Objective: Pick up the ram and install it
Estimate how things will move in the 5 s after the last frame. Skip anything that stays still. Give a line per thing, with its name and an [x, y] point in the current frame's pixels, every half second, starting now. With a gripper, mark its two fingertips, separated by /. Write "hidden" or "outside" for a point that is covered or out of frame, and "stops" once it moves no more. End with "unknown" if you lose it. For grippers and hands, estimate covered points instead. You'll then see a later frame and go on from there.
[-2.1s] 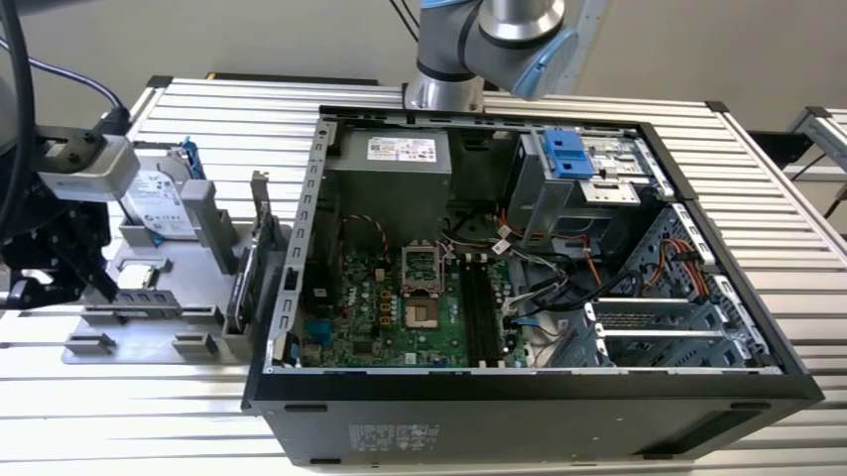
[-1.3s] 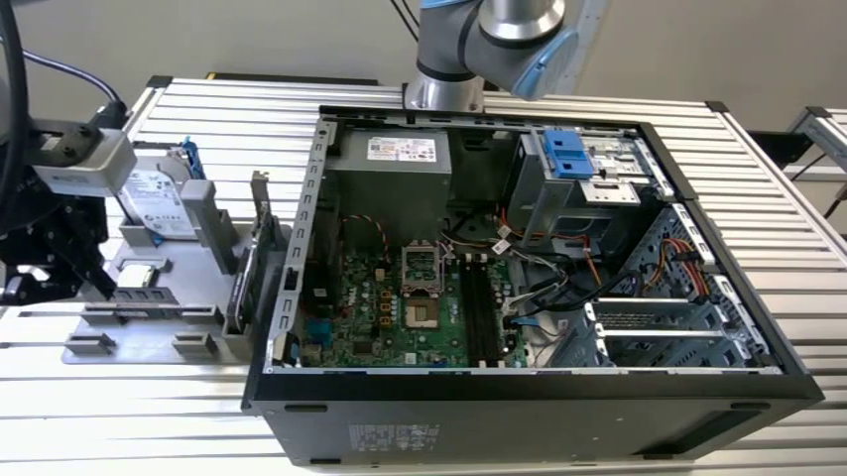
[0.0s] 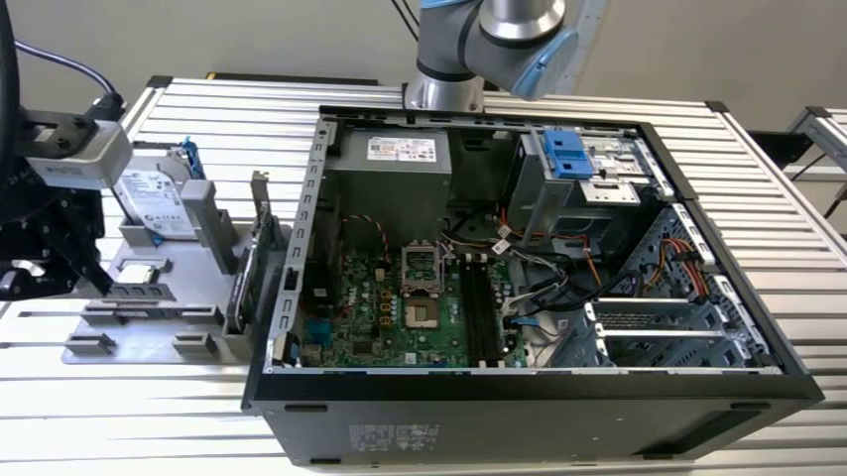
RAM stick: [91, 291] [90, 290] [88, 289] [86, 287] [86, 286] [84, 285] [82, 283] stops

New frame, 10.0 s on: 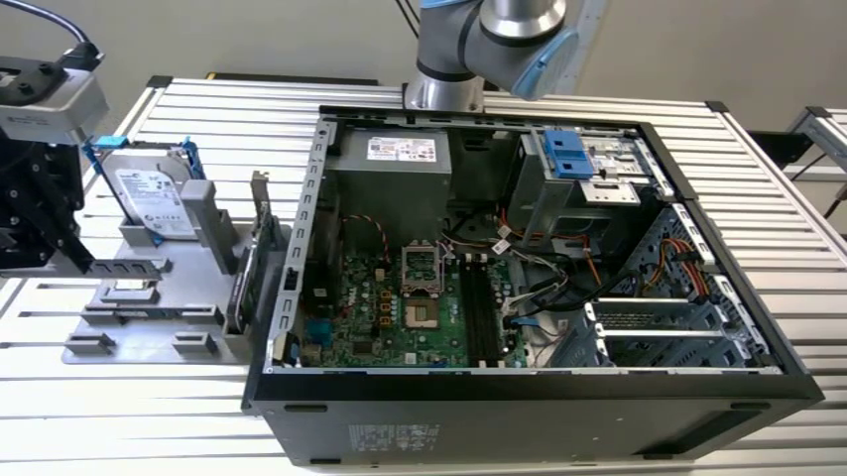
RAM stick: [68, 268] [67, 268] [65, 266] [64, 264] [62, 262] [60, 260] [58, 257] [56, 256] stops
gripper: [77, 268]/[77, 268] [76, 267]/[76, 267] [74, 266]/[74, 266] [72, 263]/[72, 263] [70, 260]/[70, 260] [68, 258]/[68, 258] [66, 256]/[66, 256] [64, 254]/[64, 254] [63, 252]/[63, 252] stops

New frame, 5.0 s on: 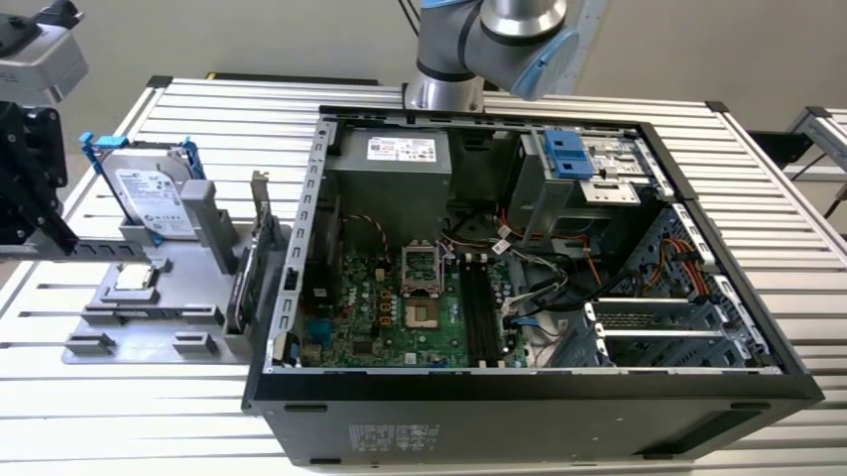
RAM stick: [52, 251] [50, 248] [48, 247] [48, 246] [47, 245] [46, 243] [45, 242] [44, 240] stops
gripper: [60, 249]/[60, 249] [58, 247]/[58, 247] [57, 246]/[57, 246] [55, 244]/[55, 244] [54, 243]/[54, 243] [53, 241]/[53, 241] [51, 240]/[51, 240] stops

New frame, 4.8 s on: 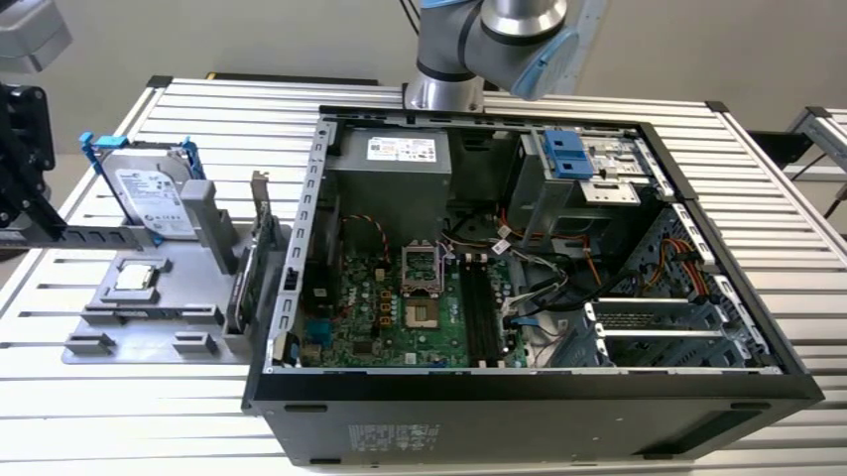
RAM stick: [41, 237] [38, 234] [35, 230] [32, 227] [27, 222] [22, 216] [16, 210] [12, 205] [7, 199] [5, 195] [5, 192]
gripper: [47, 235]/[47, 235] [47, 235]/[47, 235] [46, 234]/[46, 234] [40, 228]/[40, 228] [34, 221]/[34, 221] [29, 215]/[29, 215] [23, 209]/[23, 209] [18, 203]/[18, 203] [13, 198]/[13, 198] [6, 190]/[6, 190] [7, 190]/[7, 190]

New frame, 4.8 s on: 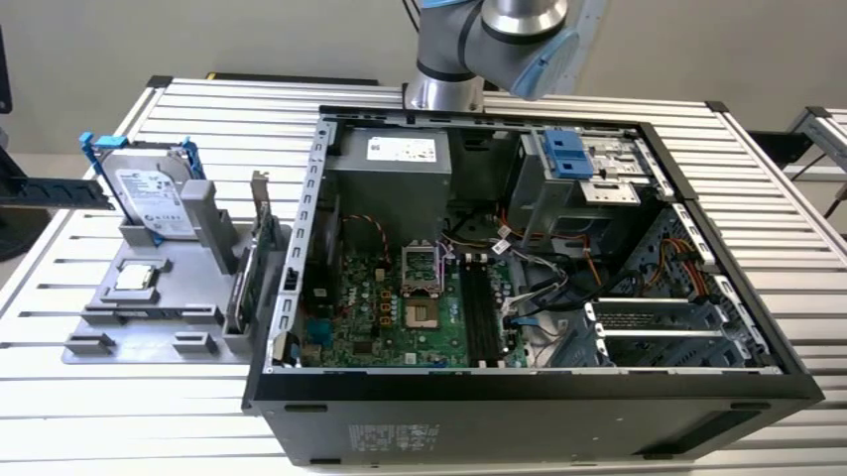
RAM stick: [3, 192] [9, 192] [20, 192] [37, 192] [54, 193] [73, 193] [100, 193] [124, 194] [150, 194] [176, 194] [201, 194]
gripper: [6, 190]/[6, 190] [15, 190]/[15, 190] [25, 190]/[25, 190] [40, 190]/[40, 190] [61, 190]/[61, 190] [83, 191]/[83, 191] [108, 191]/[108, 191] [134, 192]/[134, 192] [162, 192]/[162, 192] [187, 192]/[187, 192] [212, 193]/[212, 193]

